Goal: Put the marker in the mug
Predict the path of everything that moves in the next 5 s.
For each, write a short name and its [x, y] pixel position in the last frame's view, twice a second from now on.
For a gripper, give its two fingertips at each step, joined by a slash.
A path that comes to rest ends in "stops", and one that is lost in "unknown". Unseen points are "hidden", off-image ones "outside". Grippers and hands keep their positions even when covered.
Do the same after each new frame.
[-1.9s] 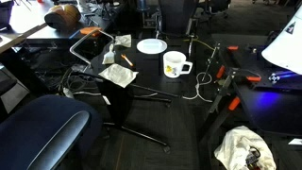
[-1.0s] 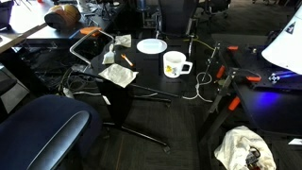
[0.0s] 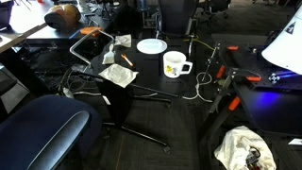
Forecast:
gripper: outside/[131, 6] [133, 20]/[117, 24] [130, 25]/[114, 29] [136, 35]/[120, 40] [137, 45]/[122, 50] [135, 48]/[121, 53] [133, 49]/[118, 53] [132, 51]/[118, 56] [131, 54]/[119, 58] [127, 57]/[122, 58] [125, 56]/[122, 57]

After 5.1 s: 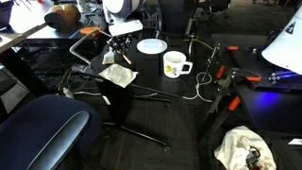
orange marker: [126, 58] [129, 46] [139, 30] [152, 13] [162, 7] [160, 8] [157, 11] [152, 16] [149, 19] [154, 24] [163, 25]
gripper: [125, 55]/[122, 56] [126, 44]/[123, 45] [134, 28]/[131, 29] [145, 11]/[143, 13] [153, 7]/[153, 8] [153, 8]/[153, 9] [146, 11]/[147, 13] [143, 16]/[145, 17] [142, 19]/[146, 20] [148, 23]/[153, 23] [158, 23]/[164, 23]

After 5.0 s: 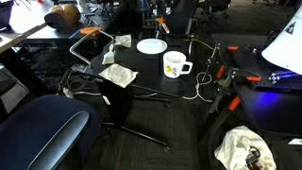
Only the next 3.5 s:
orange marker: [163, 25] [168, 28] [175, 38] [176, 46] [173, 57] [172, 62] [173, 64] [173, 66]
gripper: [158, 23]/[164, 23] [165, 26]/[171, 26] [172, 37]/[177, 36] [173, 45]/[178, 45] [171, 52]/[176, 52] [163, 51]/[179, 50] [159, 42]/[183, 41] [159, 25]/[186, 25]

